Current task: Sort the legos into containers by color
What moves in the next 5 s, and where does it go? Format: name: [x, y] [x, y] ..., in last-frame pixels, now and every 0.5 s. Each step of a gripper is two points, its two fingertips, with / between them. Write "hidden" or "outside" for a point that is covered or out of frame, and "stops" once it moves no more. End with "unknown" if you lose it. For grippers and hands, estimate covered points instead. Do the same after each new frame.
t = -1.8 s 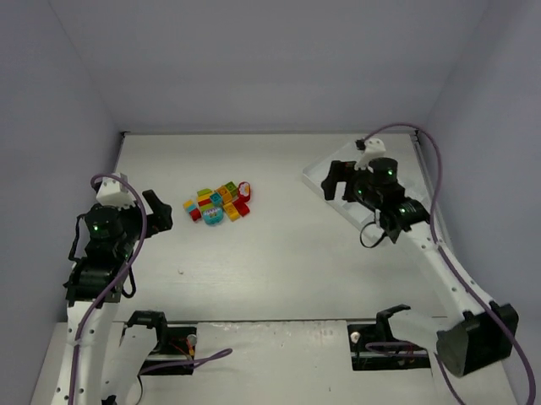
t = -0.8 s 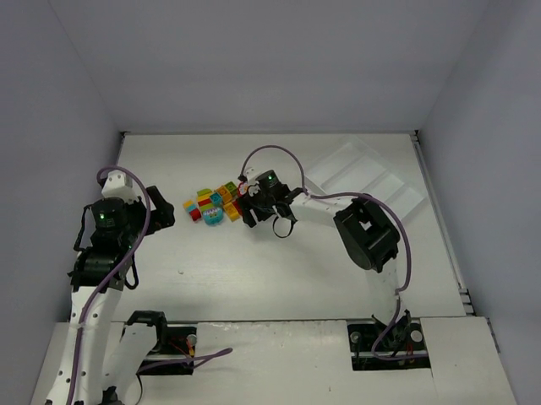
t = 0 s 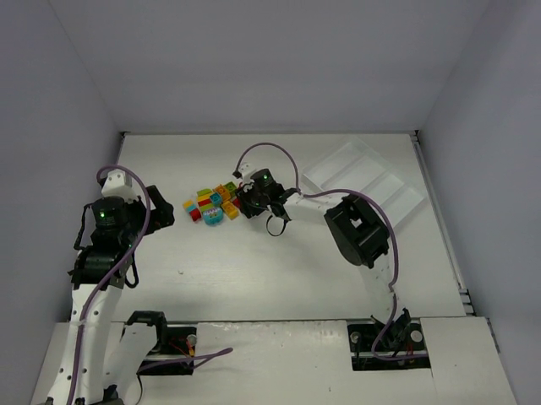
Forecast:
red rectangular brick: [240, 205] hidden hidden hidden hidden [390, 215] stops
robot's right gripper: [240, 211]/[245, 207] [286, 205]/[293, 203] [385, 194]/[391, 197] [388, 209]/[395, 214] [362, 193]/[378, 199] [265, 186]/[285, 179] [241, 203]/[260, 194] [242, 192]/[249, 190] [277, 186]/[286, 183] [396, 185]/[406, 190] [402, 189]/[410, 194]

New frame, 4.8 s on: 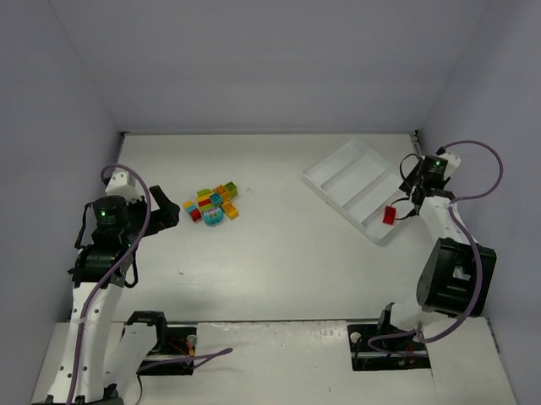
yellow rectangular brick: [230, 210] [230, 210] [230, 210] [230, 210] [230, 210] hidden hidden hidden hidden [367, 207] [367, 207]
robot's right gripper: [407, 186]/[416, 192] [397, 197]/[405, 202] [387, 180]/[406, 190] [276, 190]/[296, 184] [231, 227]/[248, 215] [223, 216]/[235, 208] [246, 213]/[252, 210] [337, 181]/[344, 183] [365, 198]/[371, 201] [357, 193]/[372, 201] [268, 190]/[291, 184]

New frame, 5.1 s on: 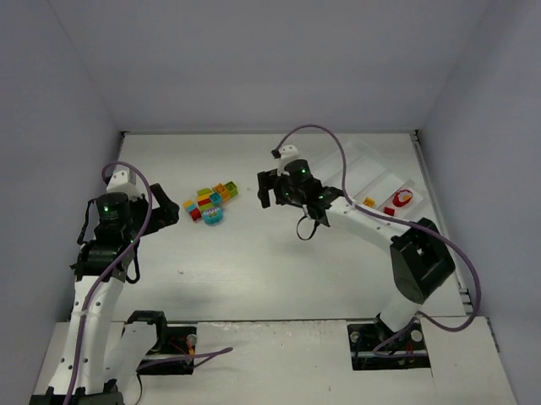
small square green brick: [231, 188] [231, 188] [231, 188] [231, 188] hidden hidden [259, 180] stops
orange rectangular brick: [221, 192] [221, 192] hidden hidden hidden hidden [212, 184] stops
robot's right gripper: [259, 195]/[281, 187] [220, 230]/[241, 216] [202, 227]/[224, 214] [204, 221]/[225, 209] [204, 205]/[219, 195] [207, 201]/[222, 192] [210, 200]/[216, 196] [255, 190]/[261, 187] [354, 170]/[361, 172] [346, 182]/[358, 185] [302, 168]/[321, 167]

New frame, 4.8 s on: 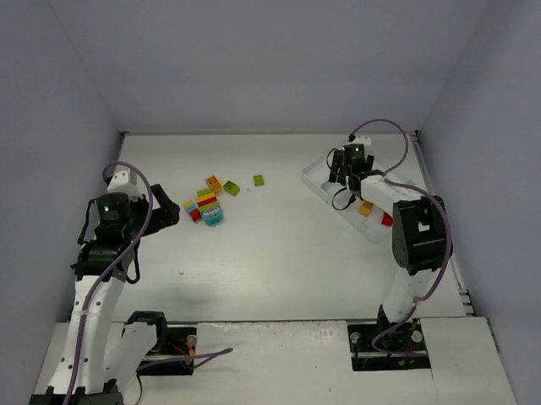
small square green brick: [259, 180] [259, 180] hidden hidden hidden hidden [323, 175] hidden [323, 175] stops
robot's right gripper: [334, 175]/[351, 178] [262, 174]/[282, 168] [247, 188]/[265, 182] [254, 181]/[259, 179] [284, 162]/[290, 161] [319, 162]/[325, 162] [310, 164]/[325, 164] [255, 180]/[271, 170] [232, 200]/[246, 187] [224, 193]/[230, 188] [257, 179]/[262, 176]

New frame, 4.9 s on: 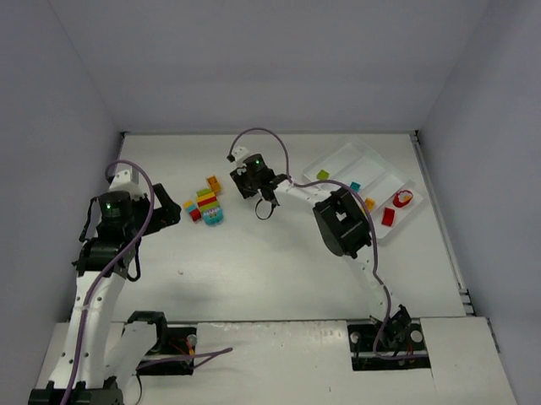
robot's right gripper: [239, 187]/[244, 184] [316, 152]/[323, 151] [324, 159]/[340, 159] [305, 154]/[323, 152] [224, 168]/[245, 158] [203, 186]/[224, 175] [202, 186]/[217, 178] [217, 184]/[222, 181] [297, 156]/[304, 156] [368, 172]/[374, 175] [378, 187]/[384, 191]

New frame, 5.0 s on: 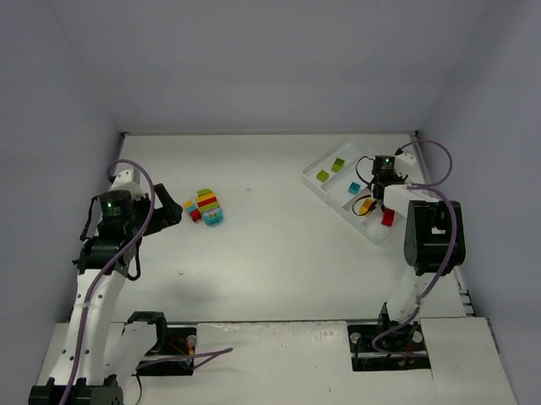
yellow-blue-red brick stack: [192, 210] [192, 210] [192, 210] [192, 210] [190, 209] [188, 209] hidden [236, 197] [237, 204] [238, 208] [238, 209]
robot's left gripper: [155, 217]/[182, 208] [156, 218]/[182, 208] [168, 225]/[192, 214] [182, 218]/[203, 206] [183, 216]/[198, 207] [184, 215]/[194, 209] [189, 202]/[195, 200] [226, 189]/[231, 192] [239, 209]/[241, 215] stops
robot's right gripper: [378, 187]/[384, 190] [368, 172]/[384, 183] [326, 191]/[346, 194] [323, 204]/[342, 206] [321, 205]/[340, 206] [321, 205]/[340, 206] [317, 207]/[335, 207] [293, 190]/[307, 186] [254, 204]/[266, 196] [244, 211]/[255, 206] [245, 210]/[250, 208]

